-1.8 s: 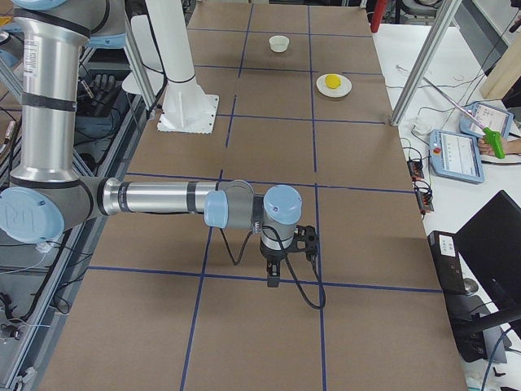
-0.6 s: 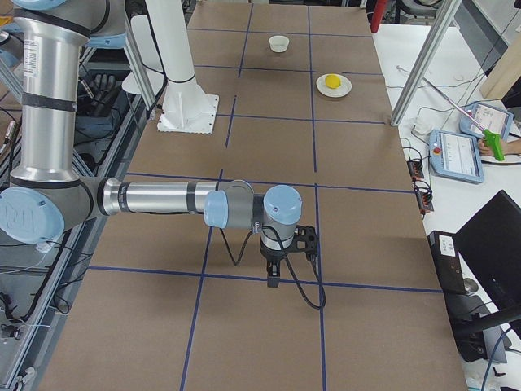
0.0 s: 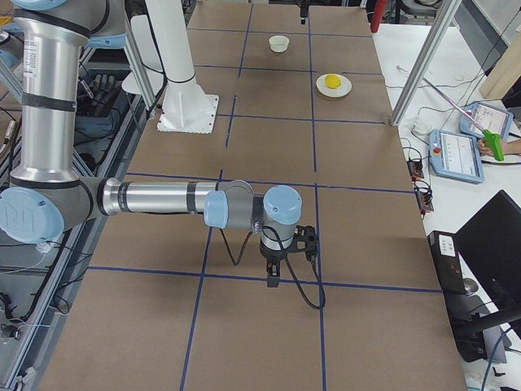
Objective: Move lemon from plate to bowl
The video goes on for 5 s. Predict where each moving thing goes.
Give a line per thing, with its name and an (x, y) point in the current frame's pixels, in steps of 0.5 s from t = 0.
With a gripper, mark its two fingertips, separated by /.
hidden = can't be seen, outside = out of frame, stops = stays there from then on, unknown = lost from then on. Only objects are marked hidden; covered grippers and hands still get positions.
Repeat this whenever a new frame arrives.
yellow lemon: (333, 81) (333, 81) (333, 81) (333, 81) (333, 81) (333, 81) (334, 79) (335, 75) (334, 71) (314, 52) (297, 41)
right gripper: (303, 24)/(303, 18) (315, 44)/(315, 37) (327, 64)/(327, 57) (333, 77)/(333, 70) (332, 81)/(332, 75) (331, 86)/(331, 79) (332, 83)/(332, 77) (334, 80)/(334, 74) (333, 76)/(333, 70) (312, 57)/(312, 52) (295, 46)/(295, 40)

